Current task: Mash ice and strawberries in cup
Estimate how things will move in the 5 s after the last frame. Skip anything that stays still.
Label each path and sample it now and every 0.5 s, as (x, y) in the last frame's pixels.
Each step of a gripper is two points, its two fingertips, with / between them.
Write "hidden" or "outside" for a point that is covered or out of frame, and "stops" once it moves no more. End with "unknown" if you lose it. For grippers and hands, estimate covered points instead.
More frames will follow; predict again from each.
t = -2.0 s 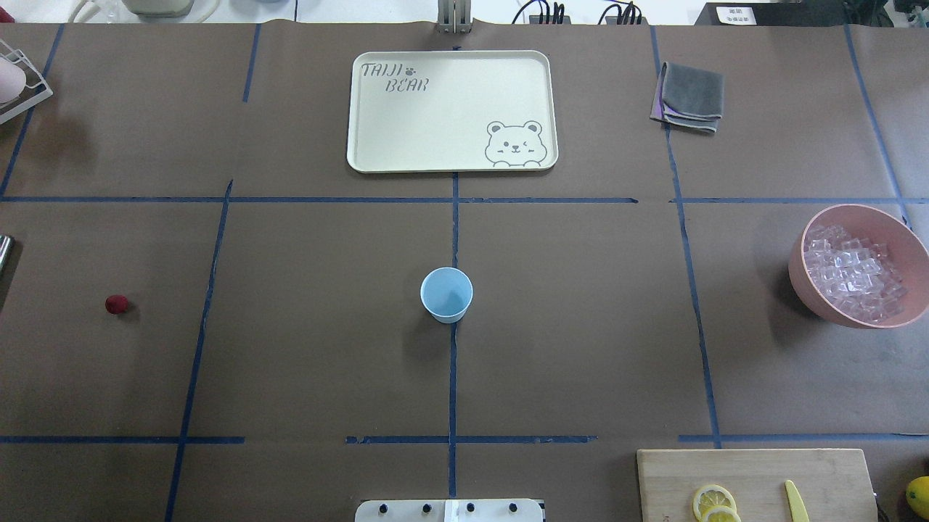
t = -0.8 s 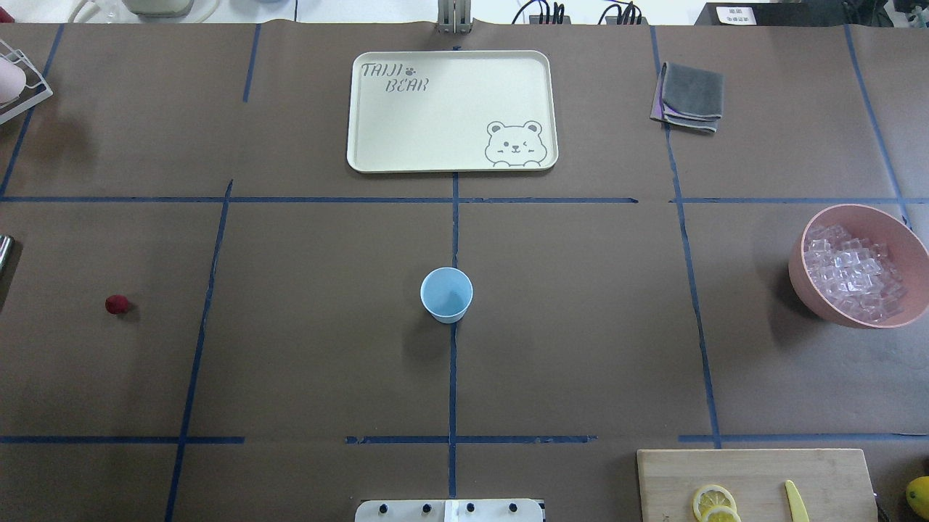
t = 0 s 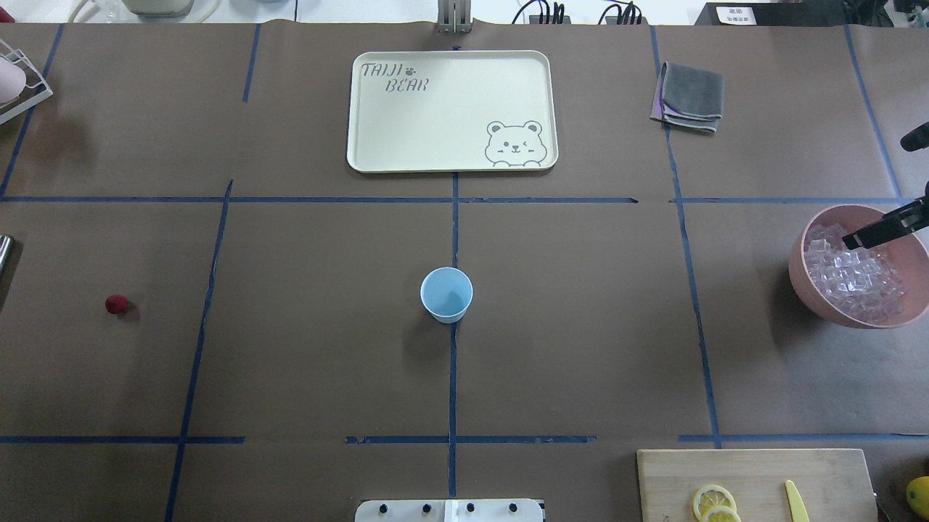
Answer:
first clear ice cube: (836, 267) (836, 267) (836, 267) (836, 267) (836, 267) (839, 263) (842, 234) (817, 178) (613, 208) hidden hidden
robot's right gripper: (846, 243)/(887, 223) (836, 258)/(871, 241) (830, 264)/(863, 247) (832, 266)/(860, 252) (832, 265)/(855, 253) (836, 261)/(847, 255) (845, 225)/(857, 219) (781, 162)/(797, 159) (594, 192)/(612, 192) (453, 253)/(472, 253) (433, 280)/(451, 279)

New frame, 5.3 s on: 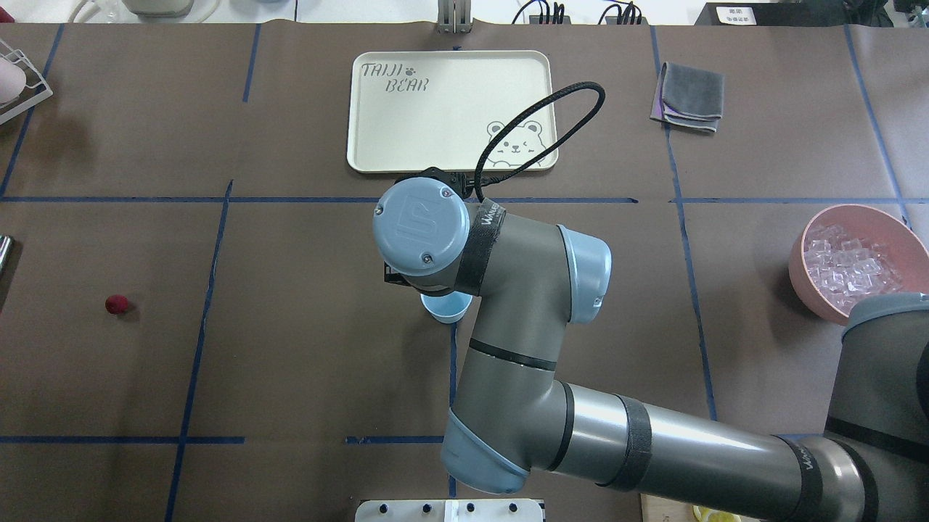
robot's right gripper: (435, 280)/(452, 280) (422, 281)/(468, 280) (451, 249)/(512, 249) (613, 207)/(675, 200) (777, 216)/(836, 208) (863, 267)/(921, 261) (853, 277)/(907, 272) (834, 287)/(882, 281) (838, 294)/(881, 289) (839, 294)/(876, 289) (839, 292)/(873, 287)

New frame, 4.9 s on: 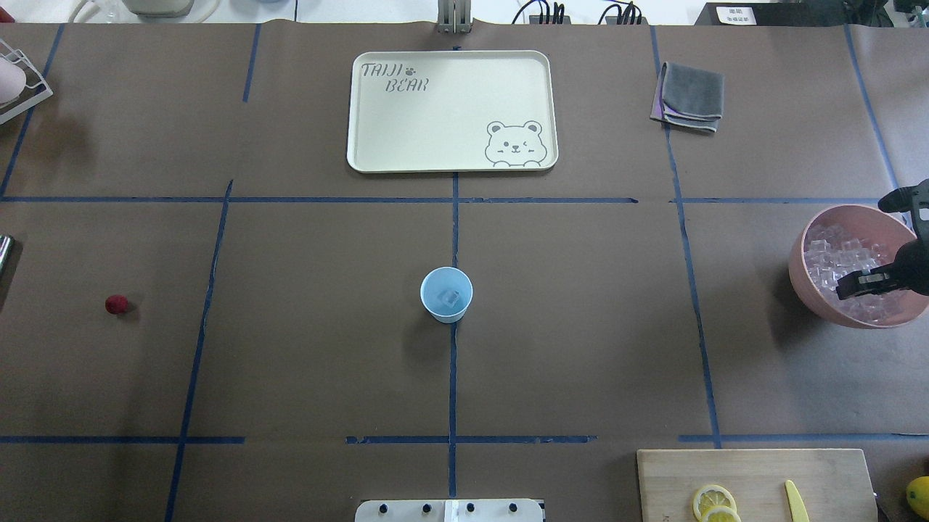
second clear ice cube: (849, 287) (849, 287) (851, 284) (846, 265) (820, 206) (709, 181) (555, 208) (450, 251) (446, 286) (441, 303) (441, 303)
robot's right gripper: (839, 293)/(873, 288) (840, 288)/(875, 283) (848, 285)/(869, 282) (855, 268)/(872, 266) (808, 199)/(827, 198) (662, 178)/(683, 177) (511, 215)/(532, 216) (435, 251)/(454, 252) (439, 280)/(456, 280) (433, 287)/(469, 287) (476, 249)/(535, 246)

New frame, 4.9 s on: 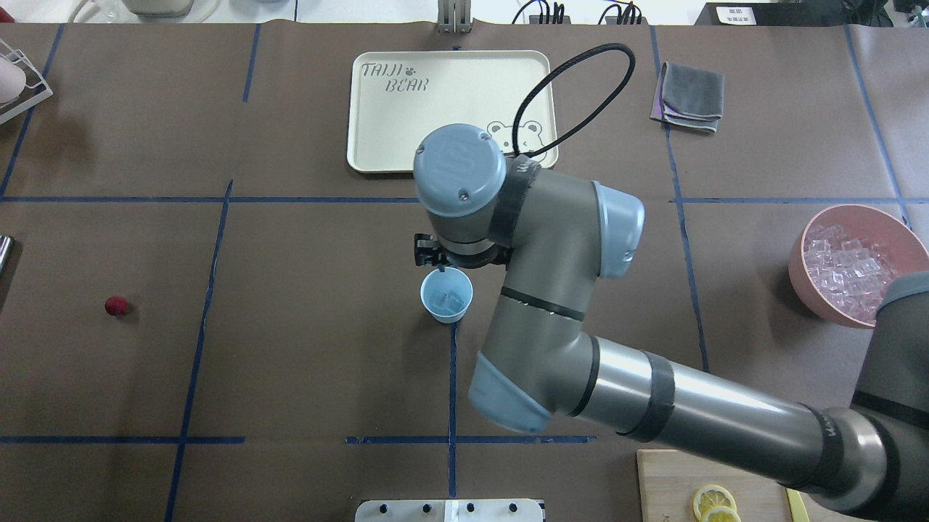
third clear ice cube: (858, 276) hidden hidden hidden (858, 276) (858, 276) (858, 276) (858, 275) (860, 267) (857, 227) (719, 202)
robot's right gripper: (446, 265)/(505, 263) (608, 202)/(666, 191) (802, 214)/(853, 198) (865, 244)/(914, 227) (854, 255)/(901, 238) (849, 268)/(891, 252) (849, 274)/(886, 259) (852, 277)/(881, 266) (858, 273)/(871, 267) (859, 228)/(874, 224) (714, 189)/(731, 188)

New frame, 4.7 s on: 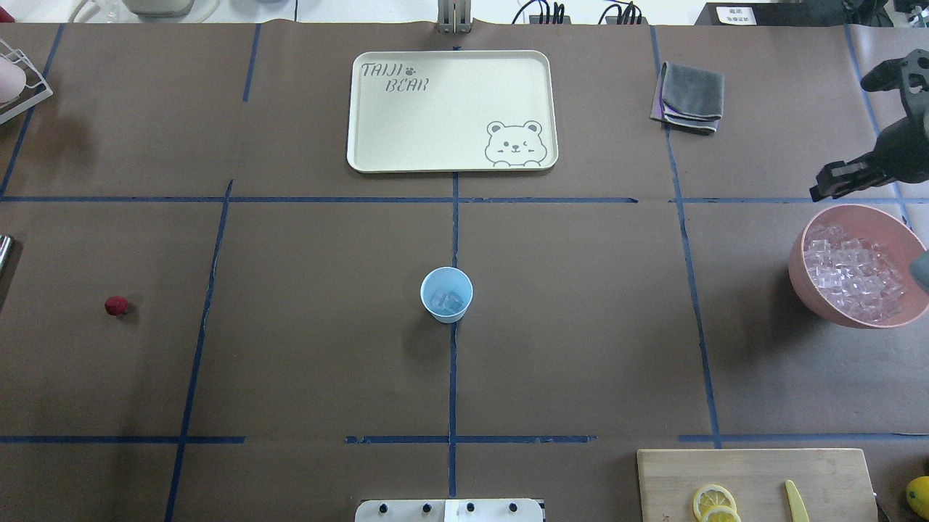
third clear ice cube: (819, 197) (626, 206) hidden hidden hidden (446, 299) stops
robot's right gripper: (809, 197)/(825, 195) (616, 202)/(634, 202) (464, 254)/(482, 256) (435, 291)/(453, 293) (425, 293)/(467, 296) (429, 260)/(489, 265) (548, 153)/(609, 151) (757, 78)/(815, 68) outside outside outside

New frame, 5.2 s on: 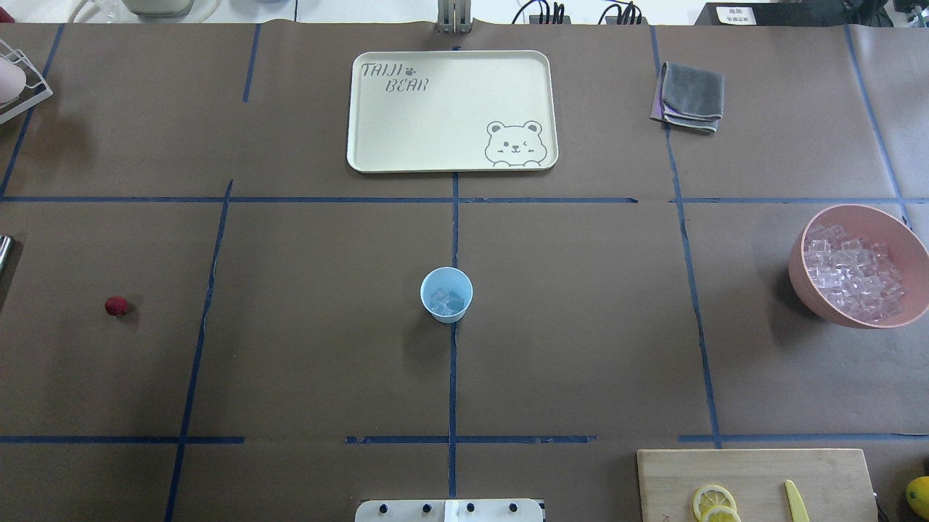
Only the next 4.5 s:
red strawberry: (118, 304) (118, 304) (118, 304) (118, 304) (118, 304) (118, 304) (118, 304) (119, 304) (163, 280) (250, 268)
robot's left gripper: outside outside/(19, 221) (61, 256)/(114, 262) (90, 284)/(141, 290) (93, 289)/(143, 295) (90, 294)/(140, 300) (94, 300)/(140, 307) (115, 302)/(133, 305) (140, 285)/(159, 287) (271, 263)/(293, 262)

